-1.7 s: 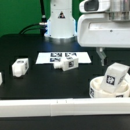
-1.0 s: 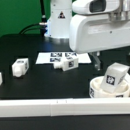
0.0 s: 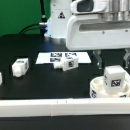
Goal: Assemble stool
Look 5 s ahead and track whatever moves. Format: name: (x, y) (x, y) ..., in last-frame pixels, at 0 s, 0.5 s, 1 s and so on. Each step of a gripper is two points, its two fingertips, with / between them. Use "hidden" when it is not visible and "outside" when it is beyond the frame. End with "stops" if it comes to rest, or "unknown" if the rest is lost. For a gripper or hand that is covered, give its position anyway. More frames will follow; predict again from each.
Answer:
white stool leg: (114, 80) (116, 80) (118, 81) (117, 81) (117, 81) (117, 81) (117, 81) (116, 81) (114, 82) (112, 81) (115, 81)
gripper: (106, 68)/(121, 67) (111, 67)/(125, 69) (122, 66)/(127, 71) (118, 64)/outside (112, 62)/outside (107, 62)/outside (110, 68)/(129, 62) (114, 73)/(122, 65) (115, 79)/(118, 71) (109, 76)/(118, 72) (110, 74)/(123, 73)

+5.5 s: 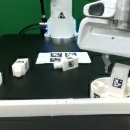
white stool leg: (119, 81) (121, 81) (124, 82) (123, 82) (123, 82) (123, 82) (123, 82) (122, 82) (118, 82) stops
round white stool seat: (111, 91) (111, 91) (111, 90) (110, 91) (110, 91) (110, 91) (110, 91) (109, 91) (107, 91) stops
gripper: (113, 72)/(129, 76) (117, 72)/(129, 77) (126, 72)/outside (120, 67)/outside (117, 67)/outside (113, 69)/outside (122, 72)/outside (119, 73)/outside (119, 74)/(116, 65) (120, 79)/(111, 70) outside/(121, 80)

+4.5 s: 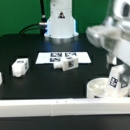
white stool leg: (118, 82) (118, 82) (119, 82) (119, 82) (117, 83) (118, 82) (119, 82) (113, 82) (105, 82) (98, 81) (96, 80)
round white stool seat: (107, 91) (107, 91) (107, 91) (110, 91) (109, 91) (109, 90) (110, 89) (111, 89) (111, 89) (111, 90) (111, 91)
gripper: (120, 79)/(111, 70) outside/(121, 80) (129, 83)/(119, 73) (123, 81)/(121, 76) (116, 81)/(121, 77) (112, 80)/(123, 79) (111, 79)/(127, 80) (108, 78)/(124, 81) (99, 78)/(112, 82) (95, 76)/(101, 81) (93, 74)/(98, 81)

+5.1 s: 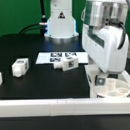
gripper: (93, 74)/(99, 81) (94, 64)/(105, 72) (96, 61)/(106, 68) (100, 48)/(110, 52) (100, 46)/(110, 49) (100, 45)/(110, 47) (90, 47)/(98, 49) (83, 49)/(93, 51) (69, 52)/(81, 55) (61, 52)/(71, 54) (67, 57)/(77, 60)

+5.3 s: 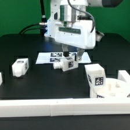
white stool leg: (67, 64) (66, 64) (65, 64) (65, 64) (66, 65) (65, 65) (64, 65) (64, 66) (65, 68) (65, 69) (65, 69)
gripper: (67, 57)/(77, 60) (65, 57)/(75, 61) (64, 51)/(73, 54) (67, 58)/(76, 62) (65, 63)/(74, 68) (65, 66)/(69, 68) (66, 68)/(65, 70) (64, 67)/(59, 67) (71, 67)/(63, 65) (73, 69)/(56, 65) (76, 57)/(61, 53)

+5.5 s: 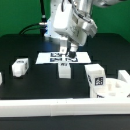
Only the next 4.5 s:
gripper: (71, 57)/(65, 54) (68, 55)/(75, 53) (70, 58)/(89, 58) (73, 58)/(96, 58) (72, 59)/(97, 59) (64, 64)/(87, 63) (64, 65)/(86, 63) (59, 63)/(80, 62) (55, 66)/(76, 65) (54, 65)/(74, 66)

